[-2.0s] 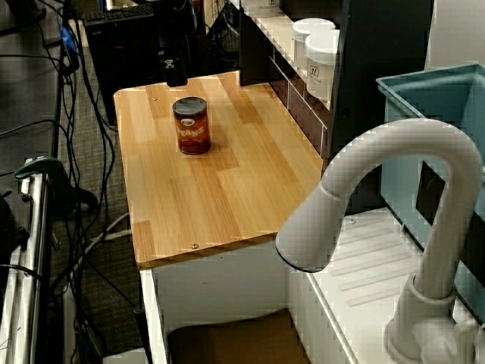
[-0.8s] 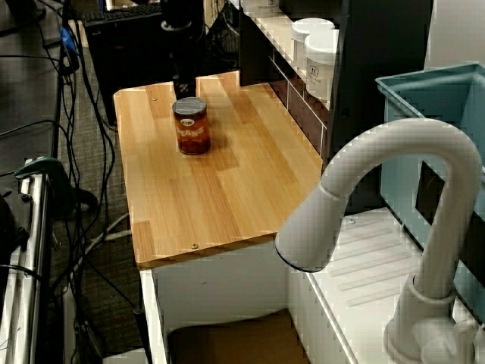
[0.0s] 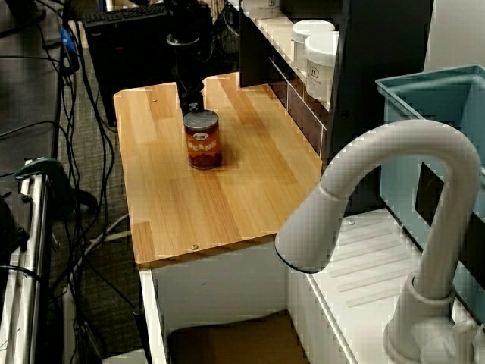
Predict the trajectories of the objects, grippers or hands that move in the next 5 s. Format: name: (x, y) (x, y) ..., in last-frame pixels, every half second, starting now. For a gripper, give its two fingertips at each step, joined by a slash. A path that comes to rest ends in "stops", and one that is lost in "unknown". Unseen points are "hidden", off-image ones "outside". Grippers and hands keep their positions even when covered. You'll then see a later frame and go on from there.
orange can of beans: (203, 140) (208, 149) (206, 164) (204, 177) (203, 181) stops
black robot gripper: (195, 124)/(194, 101) (204, 133)/(201, 109) (199, 143)/(197, 117) (195, 153)/(195, 127) (185, 151)/(196, 130) (173, 145)/(198, 130) (161, 140)/(199, 131) (165, 156)/(207, 147) (176, 175)/(217, 163) (185, 198)/(224, 181) (192, 207)/(229, 191)

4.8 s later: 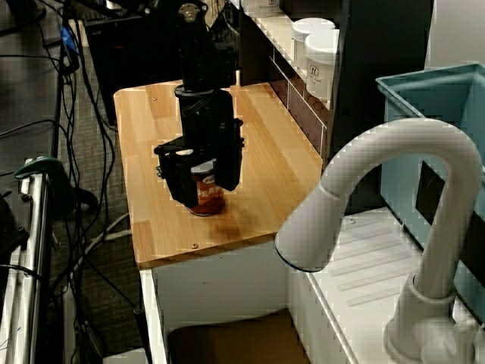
orange can of beans: (202, 183) (201, 180) (196, 167) (191, 155) (188, 141) (183, 126) (177, 112) (175, 98) (174, 93) stops
black robot gripper: (190, 206)/(228, 190) (193, 204)/(228, 189) (185, 186)/(222, 176) (178, 168)/(217, 162) (173, 152)/(212, 148) (170, 134)/(207, 130) (163, 111)/(199, 106) (165, 99)/(198, 92) (165, 93)/(197, 87) (168, 76)/(195, 67) (168, 61)/(190, 50)

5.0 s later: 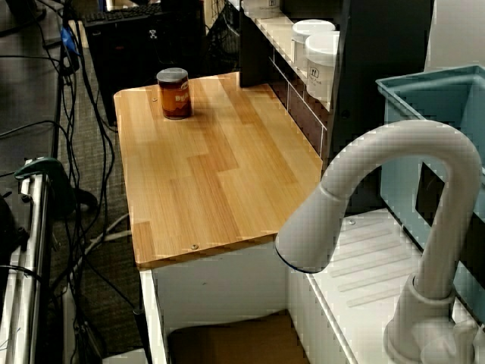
orange can of beans: (174, 93) (174, 93) (174, 93) (174, 93) (182, 101) (189, 109) (190, 111) (190, 111) (192, 119) (199, 135) (198, 157)
black robot gripper: (168, 61)/(190, 50) (164, 46)/(178, 32) (159, 67)/(170, 52) (158, 87)/(168, 70) (164, 89)/(176, 72) (168, 94)/(181, 77) (180, 84)/(186, 67) (188, 94)/(191, 76) (192, 103)/(194, 83) (199, 114)/(201, 94) (196, 133)/(201, 111)

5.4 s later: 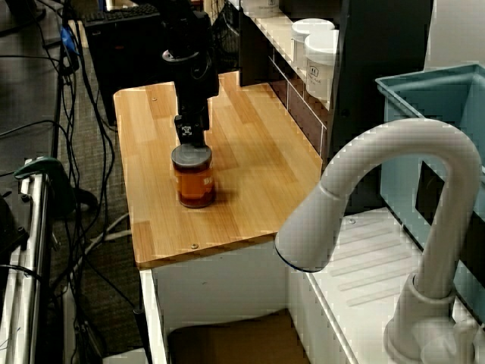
orange can of beans: (194, 175) (192, 179) (192, 179) (192, 179) (192, 179) (192, 179) (198, 173) (204, 165) (210, 158) (213, 155) (213, 155)
black robot gripper: (192, 150)/(199, 126) (195, 140)/(207, 121) (188, 122)/(211, 109) (180, 127)/(207, 111) (174, 151)/(204, 132) (179, 178)/(209, 156) (179, 190)/(210, 169) (177, 199)/(210, 178) (176, 207)/(210, 187) (182, 211)/(220, 192) (198, 205)/(238, 187)

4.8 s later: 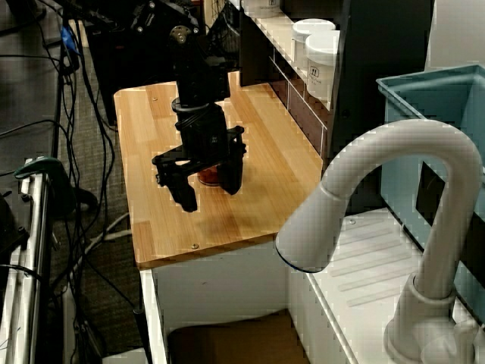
orange can of beans: (213, 155) (213, 155) (213, 155) (203, 141) (194, 127) (184, 113) (173, 102) stops
black robot gripper: (189, 211)/(230, 193) (212, 196)/(249, 176) (217, 176)/(252, 159) (204, 156)/(238, 141) (190, 136)/(223, 123) (176, 116)/(208, 105) (165, 111)/(196, 99) (166, 94)/(198, 84) (171, 63)/(197, 53) (166, 55)/(185, 43) (161, 46)/(174, 33)

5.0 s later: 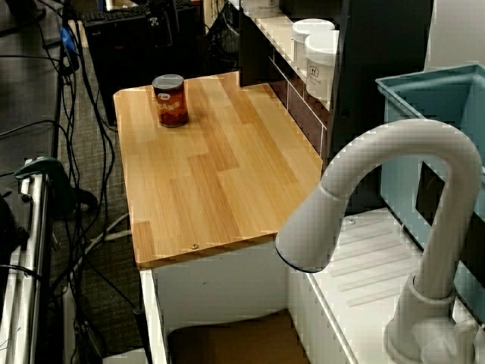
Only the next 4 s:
orange can of beans: (171, 101) (170, 102) (170, 103) (175, 116) (173, 131) (177, 149) (179, 164) (179, 176) (178, 187)
black robot gripper: (161, 46)/(174, 33) (162, 70)/(169, 53) (163, 93)/(164, 74) (171, 98)/(171, 78) (169, 110)/(173, 89) (174, 129)/(175, 105) (177, 140)/(179, 114) (178, 138)/(185, 113) (180, 136)/(190, 111)

